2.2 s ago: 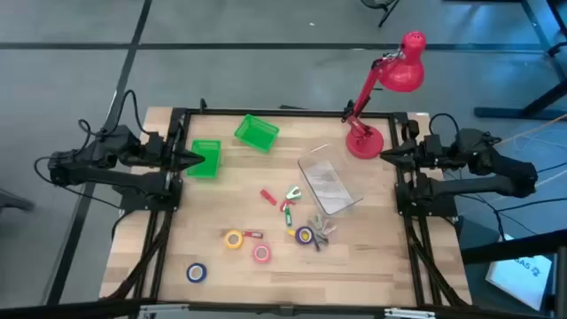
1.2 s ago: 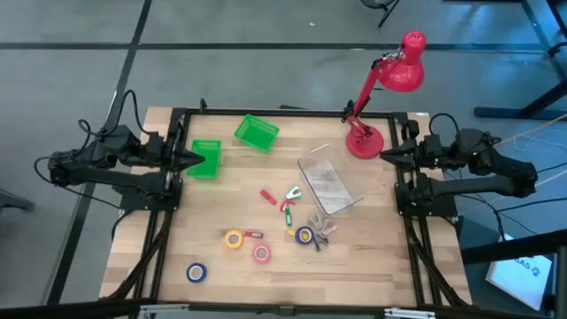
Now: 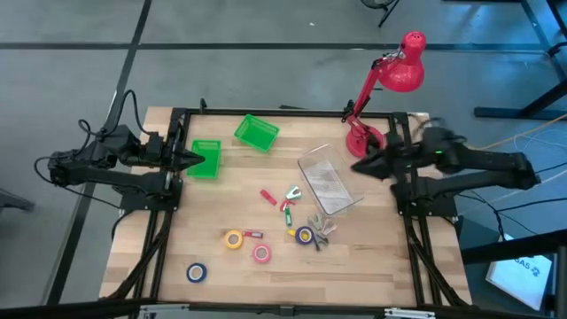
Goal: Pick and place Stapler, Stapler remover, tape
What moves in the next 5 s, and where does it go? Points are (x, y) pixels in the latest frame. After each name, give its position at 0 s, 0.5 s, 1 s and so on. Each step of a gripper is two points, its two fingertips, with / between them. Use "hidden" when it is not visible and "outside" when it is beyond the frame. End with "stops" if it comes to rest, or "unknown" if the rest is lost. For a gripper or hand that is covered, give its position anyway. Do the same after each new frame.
clear plastic tray: (329, 180) (329, 180) (329, 180) (329, 180) (329, 180) (329, 180) (329, 180) (330, 179) (332, 178) (334, 176) (340, 176)
robot's right gripper: (351, 170)/(350, 168) (333, 198)/(333, 197) (328, 221)/(328, 221) (327, 250)/(327, 250) (329, 258)/(329, 257) (324, 257)/(323, 254) (321, 250)/(321, 236) stops

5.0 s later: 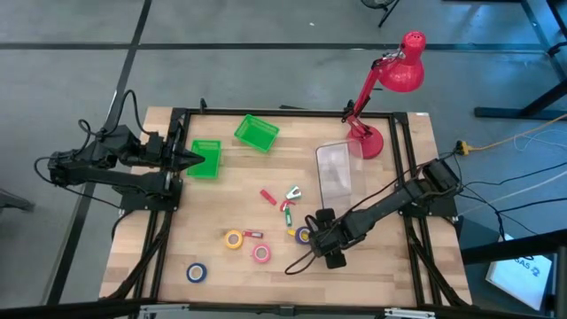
robot's right gripper: (322, 247)/(319, 234) (322, 245)/(321, 239) (319, 245)/(318, 241) (315, 245)/(314, 241) (306, 238)/(306, 234) (301, 217)/(301, 213) (298, 181)/(299, 177) (304, 160)/(305, 157) (329, 159)/(330, 155) (333, 173)/(334, 170) (332, 181)/(333, 177)

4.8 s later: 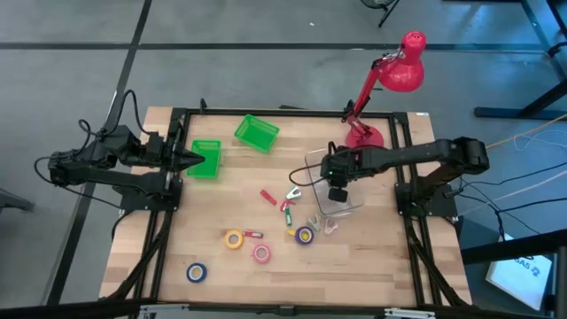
robot's right gripper: (331, 178)/(331, 175) (332, 184)/(333, 180) (330, 189)/(331, 178) (323, 183)/(324, 171) (314, 200)/(311, 186) (317, 235)/(312, 221) (334, 251)/(326, 240) (342, 240)/(332, 232) (336, 232)/(328, 222) stops

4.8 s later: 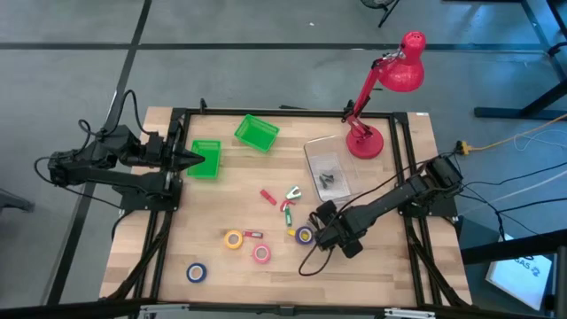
robot's right gripper: (336, 234)/(329, 224) (335, 233)/(328, 223) (334, 232)/(331, 227) (332, 228)/(331, 226) (330, 228)/(329, 227) (315, 236)/(314, 234) (299, 231)/(299, 229) (293, 196)/(292, 194) (297, 166)/(297, 164) (303, 153)/(304, 151) (324, 161)/(324, 159)

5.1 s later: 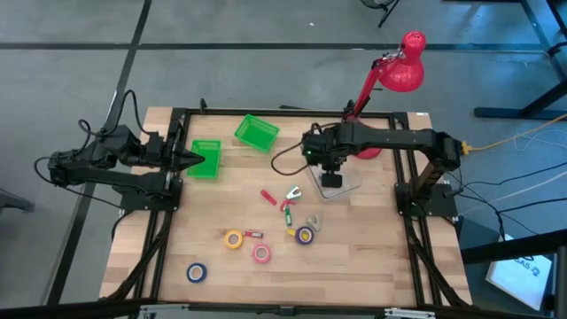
robot's left gripper: (206, 159)/(205, 160) (206, 159)/(205, 160) (205, 159)/(205, 160) (206, 159)/(205, 160) (206, 159)/(205, 160) (206, 159)/(205, 160) (205, 159)/(205, 159) (209, 156)/(209, 157) (233, 138)/(233, 140) (256, 135)/(257, 136) (262, 135)/(263, 137)
robot's right gripper: (327, 164)/(327, 162) (333, 169)/(333, 167) (338, 173)/(339, 170) (337, 171)/(339, 166) (331, 168)/(334, 159) (314, 152)/(316, 143) (300, 152)/(302, 142) (299, 161)/(302, 151) (303, 163)/(308, 153) (305, 156)/(309, 146) (305, 154)/(309, 144)

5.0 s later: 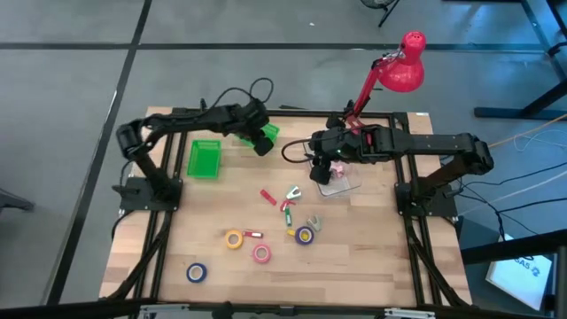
green plastic basket: (257, 133) (256, 136) (258, 156) (253, 179) (250, 192) stops
robot's left gripper: (262, 135)/(263, 137) (260, 151)/(261, 152) (257, 175)/(257, 177) (246, 203)/(246, 205) (248, 202)/(247, 205) (225, 173)/(226, 176) (209, 167)/(209, 170) (201, 170)/(200, 174) (205, 177)/(204, 180) (211, 180)/(210, 183) (217, 174)/(217, 176)

